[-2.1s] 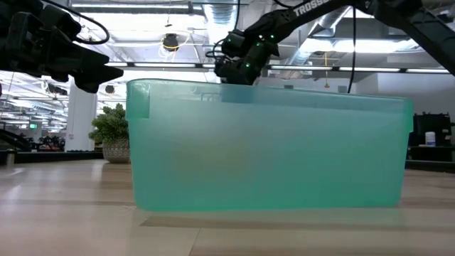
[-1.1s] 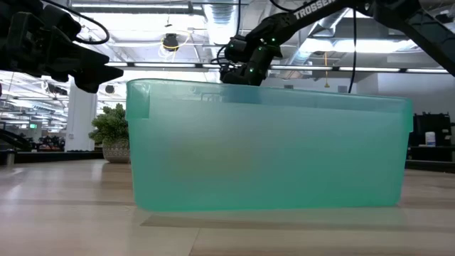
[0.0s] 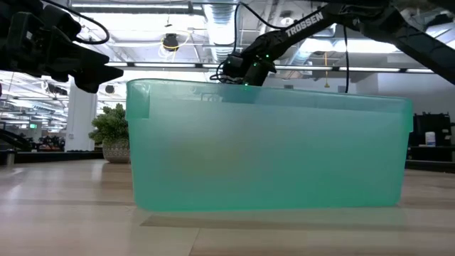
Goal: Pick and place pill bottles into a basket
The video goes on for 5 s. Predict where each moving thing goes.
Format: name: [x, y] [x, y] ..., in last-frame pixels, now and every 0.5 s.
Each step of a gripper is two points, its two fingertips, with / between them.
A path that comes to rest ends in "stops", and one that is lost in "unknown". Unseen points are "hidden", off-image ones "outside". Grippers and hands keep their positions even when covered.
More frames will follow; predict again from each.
robot's right gripper: [223, 128]/[230, 131] [224, 132]/[231, 135] [224, 135]/[230, 138] [224, 138]/[230, 139] [215, 117]/[221, 119] [217, 118]/[226, 122] [218, 140]/[227, 142] [216, 140]/[223, 141] [212, 138]/[218, 140] stops

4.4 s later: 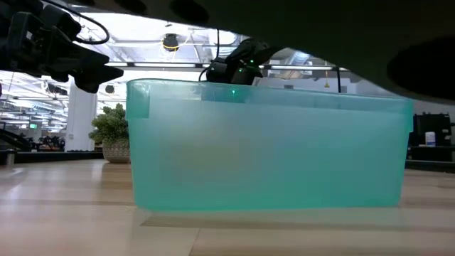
orange pill bottle: hidden hidden hidden hidden hidden [259, 9] [255, 7] [254, 9] [250, 14] [233, 29] [213, 67]
robot's right gripper: [213, 138]/[218, 140] [214, 138]/[218, 140] [214, 138]/[218, 139] [220, 118]/[224, 120] [238, 48]/[239, 57] outside/[258, 2] outside outside outside outside/[227, 13] [216, 33]/[214, 56]

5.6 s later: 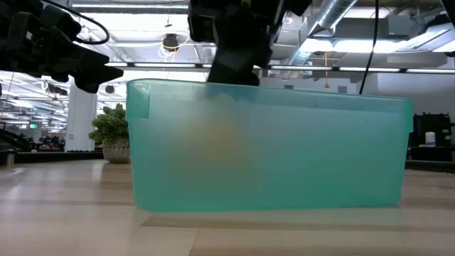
robot's right gripper: [212, 89]/[212, 107] [211, 98]/[211, 116] [202, 97]/[206, 116] outside outside [281, 51]/[280, 64] [263, 115]/[268, 122] [244, 122]/[252, 127] [235, 135]/[245, 135] [230, 133]/[241, 133] [227, 137]/[238, 136]

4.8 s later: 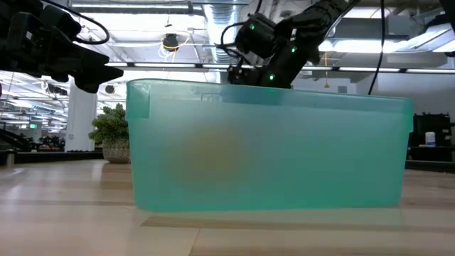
orange pill bottle: hidden hidden hidden hidden hidden hidden [260, 37] [295, 5] [291, 53] [277, 108] hidden
robot's right gripper: [229, 136]/[240, 136] [227, 136]/[237, 138] [231, 138]/[237, 139] [232, 138]/[237, 139] [237, 136]/[241, 137] [232, 96]/[234, 97] [257, 13]/[255, 26] outside [294, 26]/[287, 43] [276, 106]/[272, 112] [269, 109]/[265, 115]

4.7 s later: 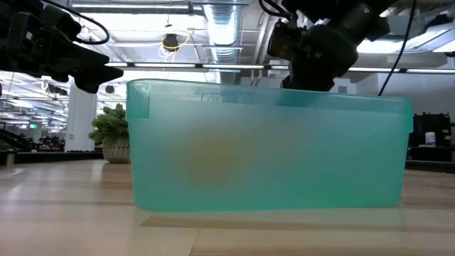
robot's right gripper: [276, 116]/[272, 121] [269, 121]/[266, 126] [264, 130]/[262, 134] [263, 114]/[256, 123] [286, 12]/[272, 36] outside/[340, 19] outside/[359, 14] outside outside outside/[376, 16] [372, 54]/[351, 74]

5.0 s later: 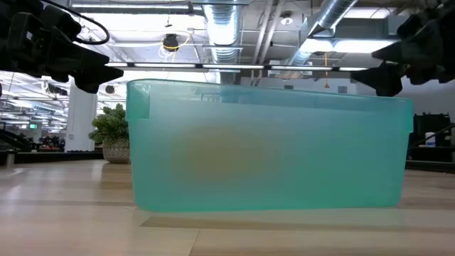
robot's left gripper: [122, 73]/[109, 64] [122, 73]/[109, 64] [122, 73]/[109, 64] [122, 72]/[110, 54] [123, 42]/[113, 19] [143, 32]/[144, 19] [140, 56]/[146, 55] [120, 79]/[123, 80] [140, 105]/[143, 109] [148, 110]/[157, 110] [147, 135]/[159, 136]
robot's right gripper: [372, 54]/[351, 74] [365, 80]/[348, 96] stops

